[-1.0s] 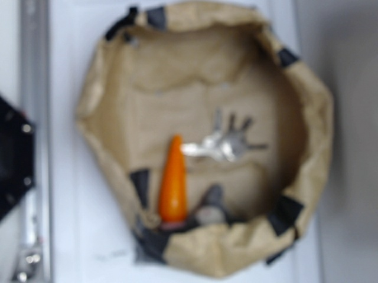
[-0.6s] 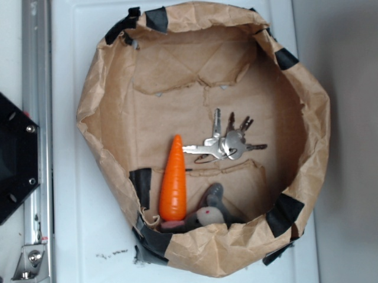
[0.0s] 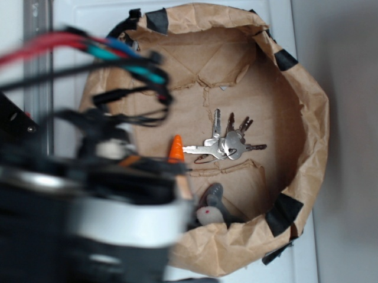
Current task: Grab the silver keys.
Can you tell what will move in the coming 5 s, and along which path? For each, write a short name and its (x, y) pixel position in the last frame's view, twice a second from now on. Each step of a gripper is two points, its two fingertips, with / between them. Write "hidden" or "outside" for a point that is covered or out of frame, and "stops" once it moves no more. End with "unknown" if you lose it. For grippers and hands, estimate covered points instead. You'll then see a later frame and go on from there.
black robot gripper: (121, 156)/(115, 245) (185, 118)/(191, 202) (195, 116)/(200, 195) (200, 115)/(204, 192) (203, 120)/(205, 192) (215, 126)/(213, 188) (237, 106)/(242, 171) (221, 111)/(227, 174) (195, 121)/(206, 183) (207, 125)/(213, 183) (211, 134)/(215, 177)

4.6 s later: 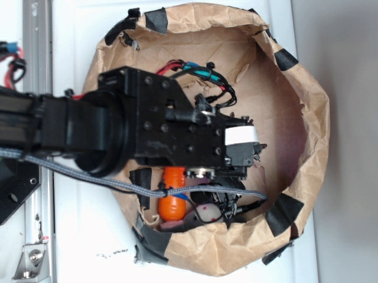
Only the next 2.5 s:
orange toy carrot: (174, 182) (175, 183) (176, 184) (184, 185) stops
gray plush mouse: (206, 212) (209, 212) (212, 212) (214, 211) stops
black robot gripper: (209, 126)/(215, 183) (212, 136)/(215, 176) (214, 146)/(215, 169) (225, 139)/(225, 155) (213, 112)/(216, 127) (226, 131)/(229, 146)

